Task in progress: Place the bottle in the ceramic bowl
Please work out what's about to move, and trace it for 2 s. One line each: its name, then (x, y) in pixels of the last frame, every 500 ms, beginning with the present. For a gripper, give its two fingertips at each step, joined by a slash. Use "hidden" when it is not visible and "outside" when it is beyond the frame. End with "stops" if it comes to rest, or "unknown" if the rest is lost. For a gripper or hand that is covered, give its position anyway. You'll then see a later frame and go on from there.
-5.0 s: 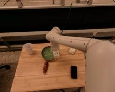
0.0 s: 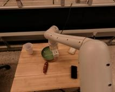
small bottle with white label: (56, 54) (55, 54) (54, 54) (52, 54) (50, 54)
robot's right gripper: (54, 51)/(52, 51) (54, 51)/(51, 52) (55, 51)/(47, 53) (56, 50)/(46, 53) (55, 49)/(45, 53)

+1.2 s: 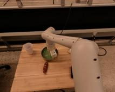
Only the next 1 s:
small bottle with white label: (53, 54) (51, 54) (49, 54)

